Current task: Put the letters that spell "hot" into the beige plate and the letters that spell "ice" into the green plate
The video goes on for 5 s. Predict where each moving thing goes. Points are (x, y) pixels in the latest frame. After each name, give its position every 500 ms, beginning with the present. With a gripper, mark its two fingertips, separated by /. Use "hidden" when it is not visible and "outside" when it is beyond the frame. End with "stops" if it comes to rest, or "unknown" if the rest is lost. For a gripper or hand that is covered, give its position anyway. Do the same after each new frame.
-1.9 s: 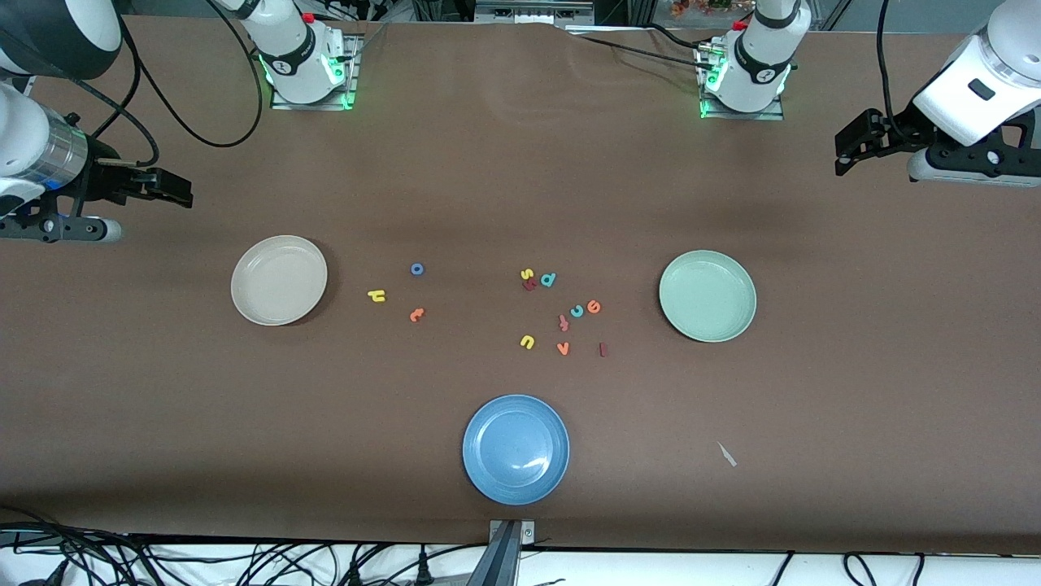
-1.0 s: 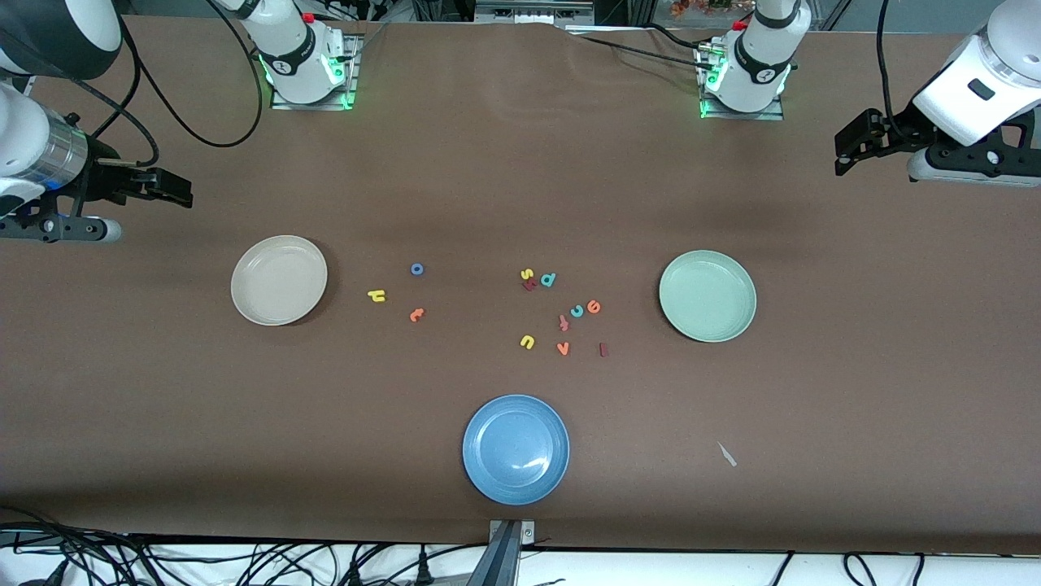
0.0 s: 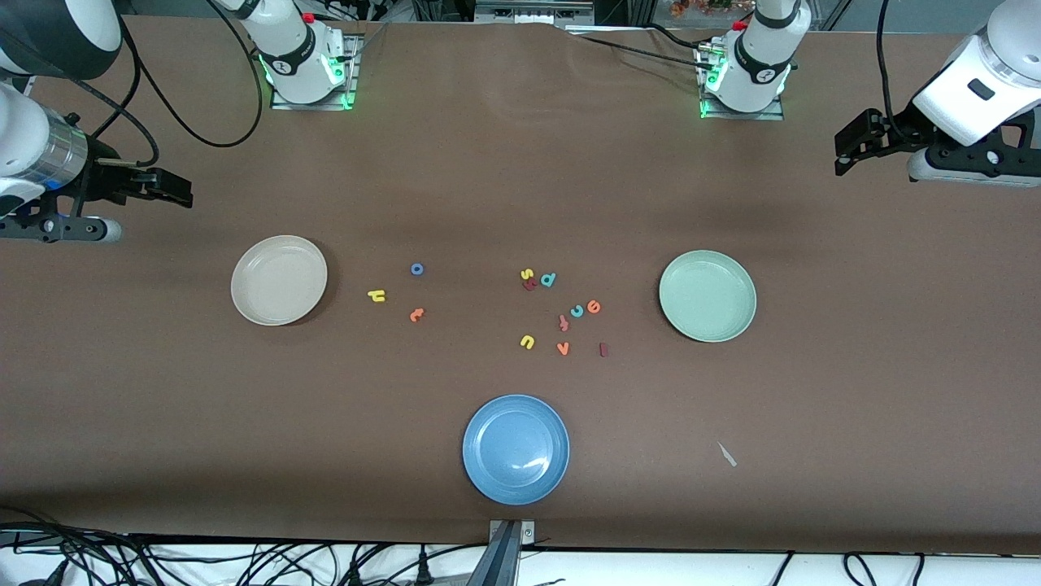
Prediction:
robot's left gripper: (838, 170)/(906, 176) (838, 170)/(906, 176) (838, 169)/(906, 175) (838, 169)/(906, 175) (838, 169)/(905, 175) (837, 169)/(905, 175) (754, 202)/(813, 215) (688, 272)/(737, 286) (632, 292)/(676, 308) (613, 305)/(655, 322) (608, 318)/(651, 330)
robot's right gripper: (129, 200)/(188, 202) (129, 200)/(188, 202) (129, 200)/(188, 202) (129, 200)/(188, 202) (144, 204)/(203, 205) (222, 219)/(275, 227) (345, 221)/(389, 234) (379, 230)/(419, 241) (391, 246)/(429, 254) (397, 256)/(432, 263) (402, 262)/(429, 267)

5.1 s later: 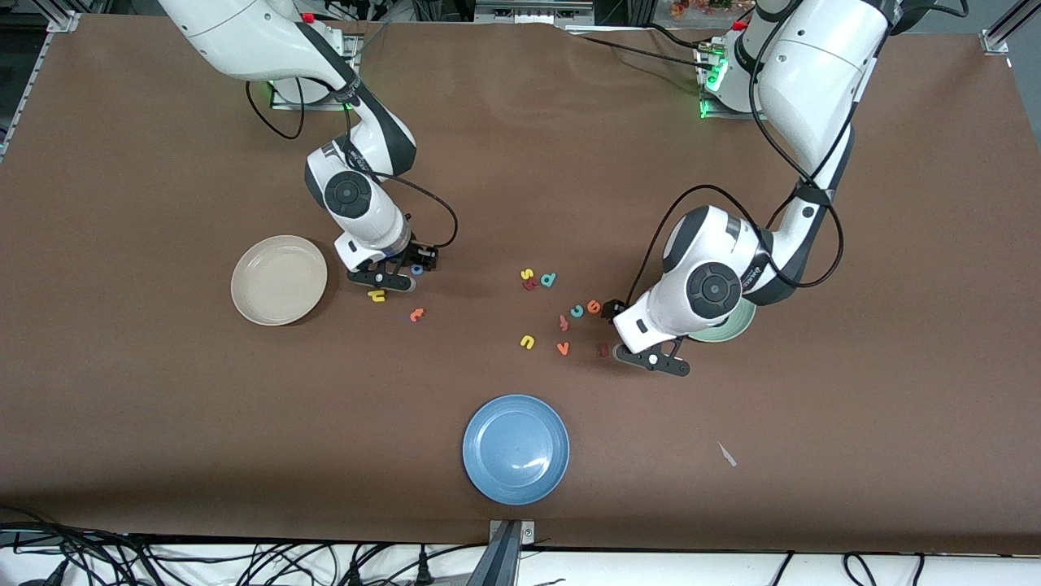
blue letter o: (418, 269) (418, 269) (418, 269) (418, 269) (413, 273) hidden hidden hidden hidden (283, 278) (283, 278)
robot's left gripper: (610, 319)/(653, 331) (603, 313)/(645, 325) (605, 315)/(646, 326) (596, 324)/(637, 333) (594, 328)/(635, 337) (583, 329)/(623, 334) (588, 340)/(619, 344) (591, 341)/(616, 344) (602, 344)/(605, 345) (624, 346)/(627, 346) (685, 319)/(688, 320)
robot's right gripper: (404, 263)/(428, 267) (407, 265)/(425, 268) (411, 267)/(423, 269) (413, 272)/(425, 274) (406, 271)/(418, 272) (326, 272)/(340, 271) (259, 267)/(273, 265) (253, 266)/(292, 261) (305, 275)/(347, 269) (370, 287)/(410, 296) (394, 297)/(430, 315)

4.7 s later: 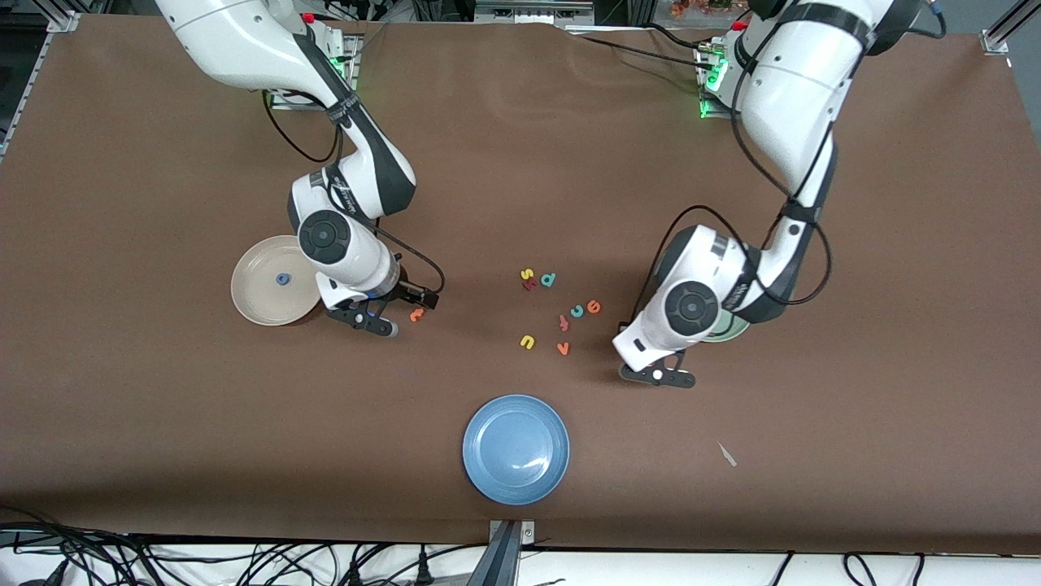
orange letter t: (416, 314) (416, 314) (416, 314) (416, 314) (416, 314) (374, 317) (321, 309) (295, 299) (278, 293) hidden hidden
robot's left gripper: (644, 338)/(647, 339) (692, 304)/(695, 305) (682, 289)/(708, 296) (640, 281)/(682, 293) (590, 282)/(627, 298) (590, 295)/(612, 304) (577, 294)/(599, 304) (578, 297)/(598, 305) (584, 301)/(594, 306) (611, 302)/(621, 307) (690, 317)/(701, 323)
robot's right gripper: (388, 291)/(427, 304) (401, 295)/(436, 315) (406, 299)/(435, 316) (415, 307)/(426, 314) (418, 310)/(424, 313) (383, 311)/(390, 314) (306, 294)/(314, 295) (269, 280)/(285, 280) (284, 281)/(327, 279) (318, 284)/(360, 271) (320, 293)/(352, 264)

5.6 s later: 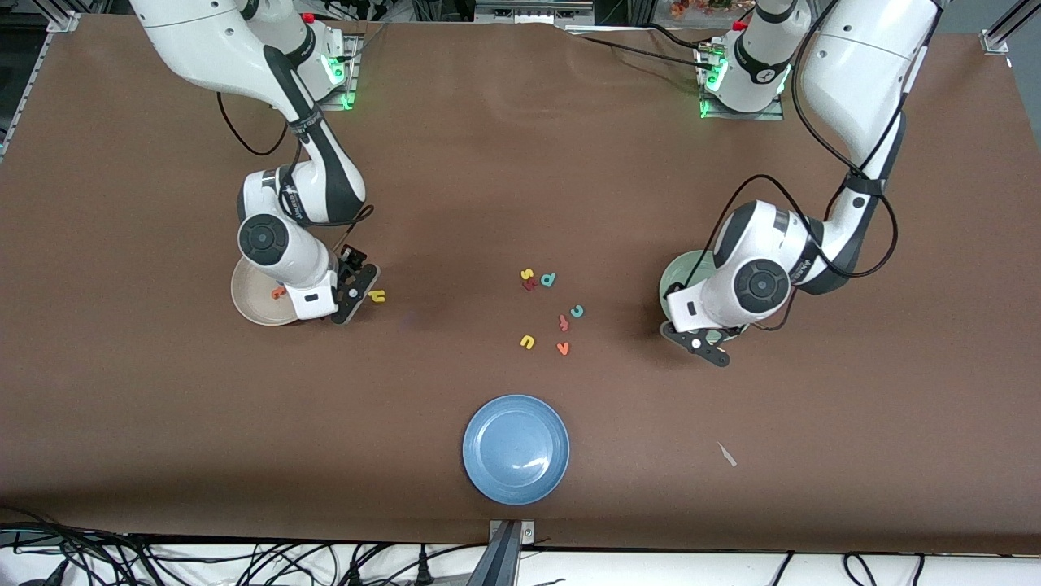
yellow letter h: (377, 295) (377, 295) hidden hidden hidden hidden hidden hidden hidden (286, 301) (286, 301)
teal letter c: (577, 311) (577, 311) (577, 311) (578, 312) (579, 314) hidden hidden hidden hidden (704, 326) (704, 326)
robot's left gripper: (674, 304)/(708, 324) (600, 279)/(633, 309) (576, 284)/(603, 318) (569, 295)/(585, 316) (573, 301)/(583, 315) (594, 319)/(600, 325) (682, 320)/(688, 327) (704, 313)/(716, 326) (702, 294)/(732, 329) (705, 258)/(745, 293) (723, 207)/(776, 239)
robot's right gripper: (335, 307)/(359, 272) (354, 312)/(377, 277) (364, 308)/(382, 279) (371, 305)/(382, 287) (373, 302)/(380, 291) (371, 303)/(378, 292) (305, 301)/(315, 290) (269, 297)/(284, 287) (247, 299)/(289, 287) (248, 294)/(291, 294) (251, 280)/(297, 291)

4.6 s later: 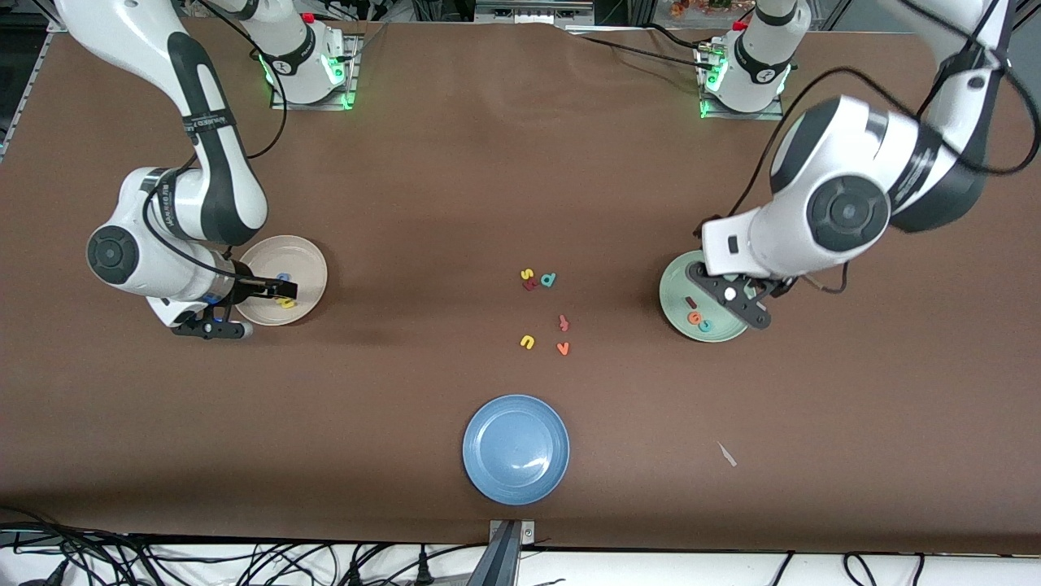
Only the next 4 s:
robot's left gripper: (706, 244)/(750, 278) (731, 200)/(786, 231) (798, 203)/(864, 226) (850, 214)/(915, 228) stops
robot's right gripper: (251, 291)/(293, 294) (237, 279)/(284, 292) (151, 261)/(206, 267) (83, 199)/(148, 199) (67, 183)/(133, 182) (80, 193)/(144, 191) (89, 199)/(152, 196) (98, 201)/(159, 197) (97, 201)/(158, 198)

